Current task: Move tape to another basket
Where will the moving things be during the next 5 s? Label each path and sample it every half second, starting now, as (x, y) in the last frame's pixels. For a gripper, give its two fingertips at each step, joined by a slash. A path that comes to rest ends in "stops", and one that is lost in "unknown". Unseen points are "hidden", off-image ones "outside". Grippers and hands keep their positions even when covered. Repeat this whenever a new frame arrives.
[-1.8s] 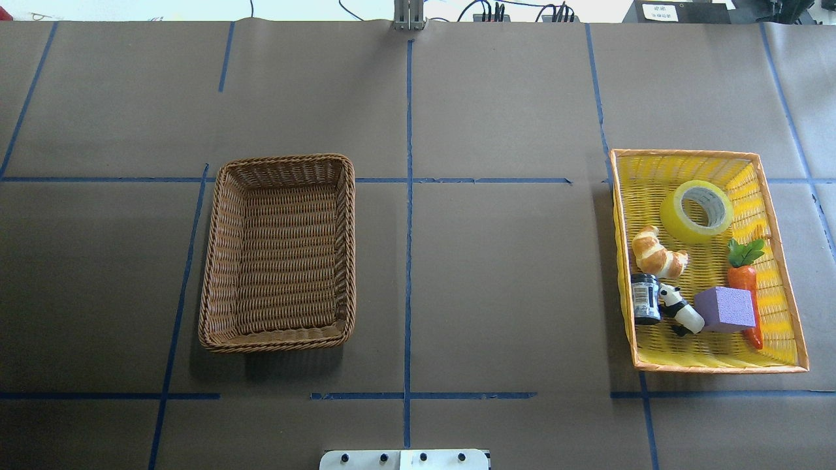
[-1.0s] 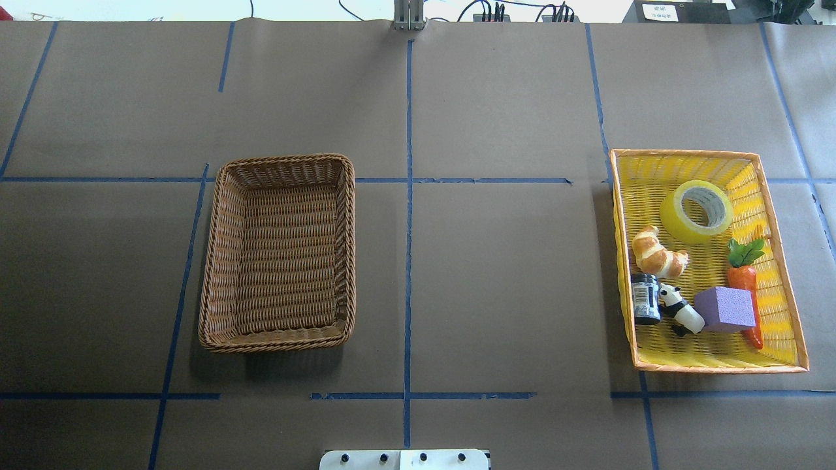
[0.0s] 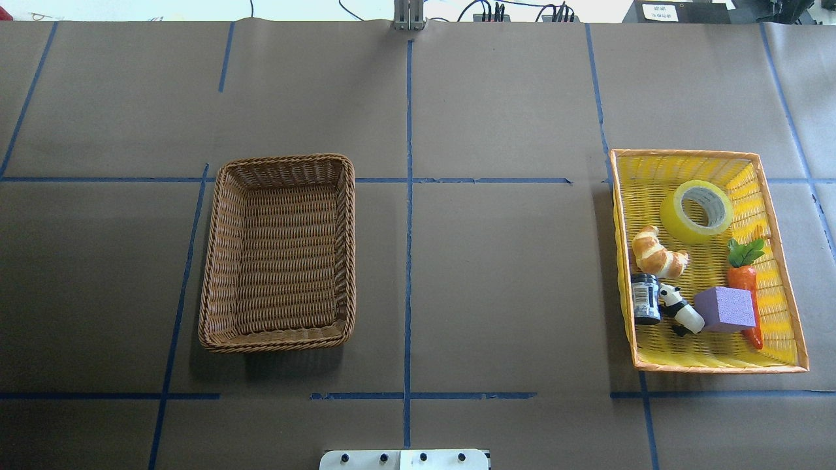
yellow tape roll: (696, 211) (696, 211) (696, 211) (696, 211) (696, 211) (696, 211) (696, 211) (696, 211) (696, 211) (698, 212) (710, 195)
robot's right gripper: outside outside outside outside (754, 163)/(800, 161) (711, 192)/(757, 187) (698, 201)/(743, 197) (696, 214)/(741, 210) (694, 223)/(738, 218) (704, 221)/(725, 219) (724, 202)/(733, 202)

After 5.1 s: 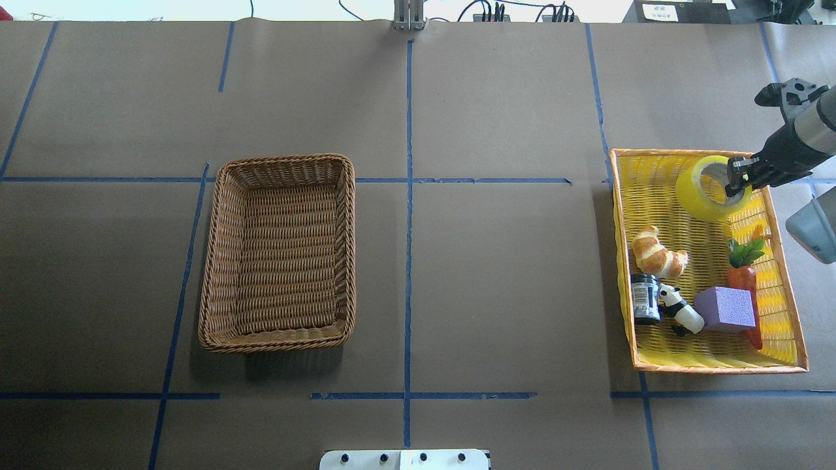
yellow tape roll: (713, 188) (679, 151) (601, 146) (518, 154) (458, 174) (428, 190) (411, 215) (408, 269) (401, 287) (393, 296) (381, 305)
robot's left gripper: outside outside outside outside/(44, 179) (104, 188)/(140, 166) (202, 205)/(224, 169) (282, 226)/(291, 174) (302, 237)/(300, 174) (341, 261)/(339, 197) (371, 277)/(369, 209) (379, 286)/(378, 219)
robot's right gripper: (725, 194)/(734, 194) (690, 160)/(699, 162) (617, 160)/(626, 164) (529, 171)/(538, 176) (462, 194)/(470, 200) (433, 209)/(439, 217) (416, 233)/(421, 242) (409, 289)/(412, 298) (400, 307)/(403, 315) (394, 314)/(398, 322) (382, 325)/(386, 333)

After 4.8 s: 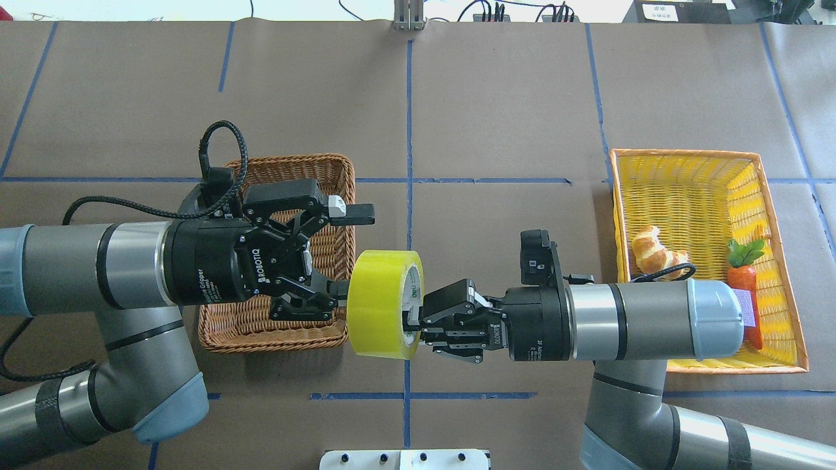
yellow tape roll: (385, 304) (374, 307) (361, 305) (344, 288) (327, 272) (309, 257) (286, 252) (276, 251) (269, 261) stops
robot's left gripper: (378, 284)/(376, 216) (380, 287)/(379, 220) (386, 282)/(385, 230) (388, 260)/(388, 259) (376, 247)/(376, 246) (328, 223)/(328, 223) (314, 224)/(314, 224) (303, 227)/(303, 227) (294, 243)/(294, 242) (301, 262)/(302, 261) (297, 263)/(298, 263)
robot's right gripper: (386, 322)/(389, 330) (371, 329)/(374, 337) (366, 327)/(370, 336) (369, 312)/(380, 342) (376, 300)/(390, 341) (407, 254)/(421, 295) (465, 188)/(494, 223) (519, 151)/(557, 177) (594, 146)/(638, 155) (694, 157)/(741, 151) (780, 165)/(828, 151)

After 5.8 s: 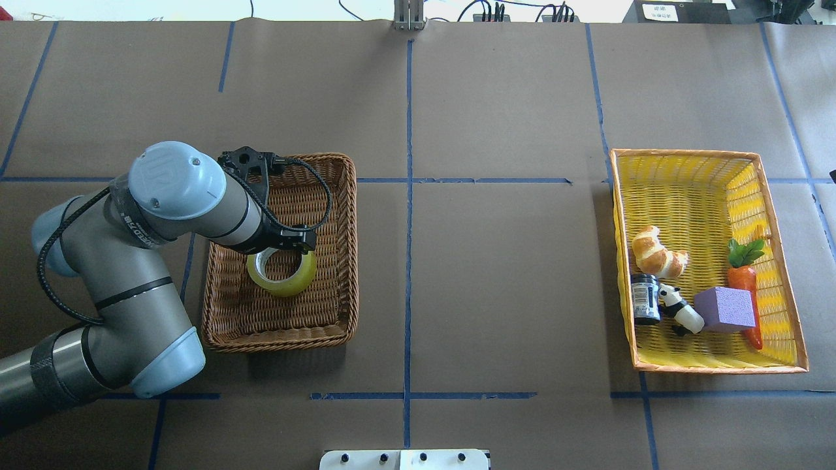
robot's left gripper: (264, 247)/(302, 248) (201, 211)/(251, 215) (68, 188)/(119, 194) outside outside outside outside outside stops
robot's right gripper: (833, 179)/outside outside outside outside outside outside stops

